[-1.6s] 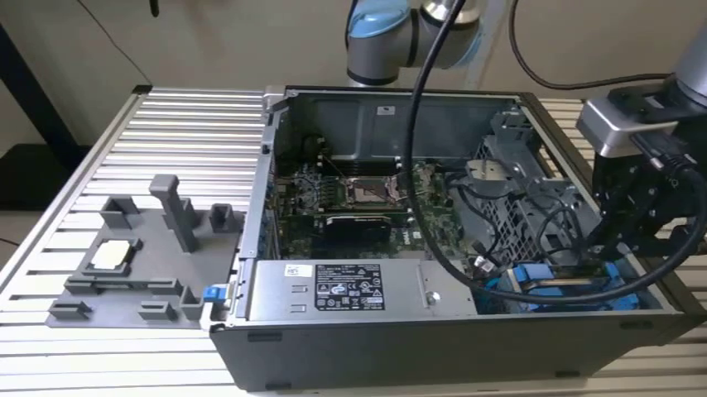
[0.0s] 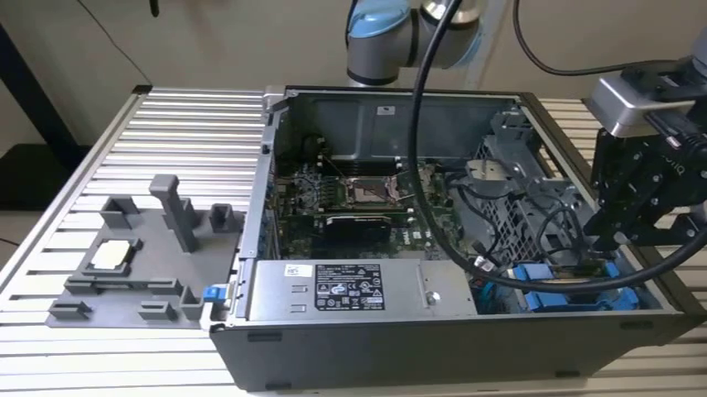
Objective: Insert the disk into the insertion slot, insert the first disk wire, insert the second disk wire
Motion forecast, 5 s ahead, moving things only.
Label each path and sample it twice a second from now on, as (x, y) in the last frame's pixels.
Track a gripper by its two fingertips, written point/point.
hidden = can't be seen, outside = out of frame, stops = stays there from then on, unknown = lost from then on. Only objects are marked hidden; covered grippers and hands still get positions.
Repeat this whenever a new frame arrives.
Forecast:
gripper: (597, 230)/(606, 243) (589, 218)/(597, 231) (586, 208)/(594, 222) (588, 202)/(595, 215) (588, 201)/(595, 215) (583, 195)/(590, 208) (575, 186)/(582, 199) (570, 184)/(577, 197) (555, 182)/(562, 195) (547, 182)/(553, 194) (541, 182)/(547, 194)

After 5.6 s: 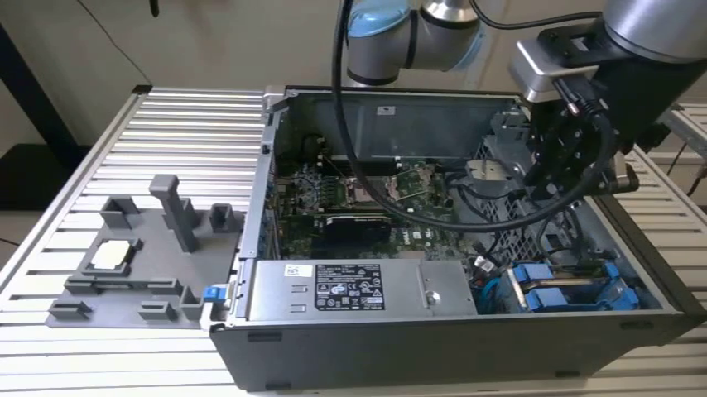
gripper: (535, 182)/(542, 194) (526, 182)/(533, 195) (521, 184)/(529, 196) (516, 185)/(523, 198) (513, 186)/(521, 199) (513, 187)/(520, 199) (515, 190)/(518, 196) (515, 191)/(518, 195) (515, 191)/(518, 195) (516, 193)/(519, 198) (520, 203)/(523, 208)

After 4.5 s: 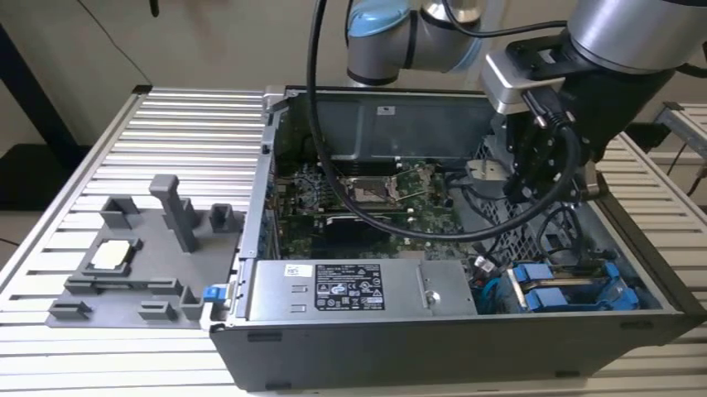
black disk wire: (483, 206) (486, 210) (490, 213) (494, 216) (500, 218) (506, 219) (512, 220) (517, 221) (521, 221) (524, 222) (528, 223)
gripper: (516, 193)/(519, 198) (520, 203)/(523, 208) (525, 215)/(528, 220) (531, 224)/(534, 229) (540, 230)/(543, 235) (550, 237)/(553, 242) (555, 241)/(559, 246) (559, 245)/(563, 250) (560, 249)/(564, 254) (564, 251)/(567, 256) (570, 252)/(573, 257)

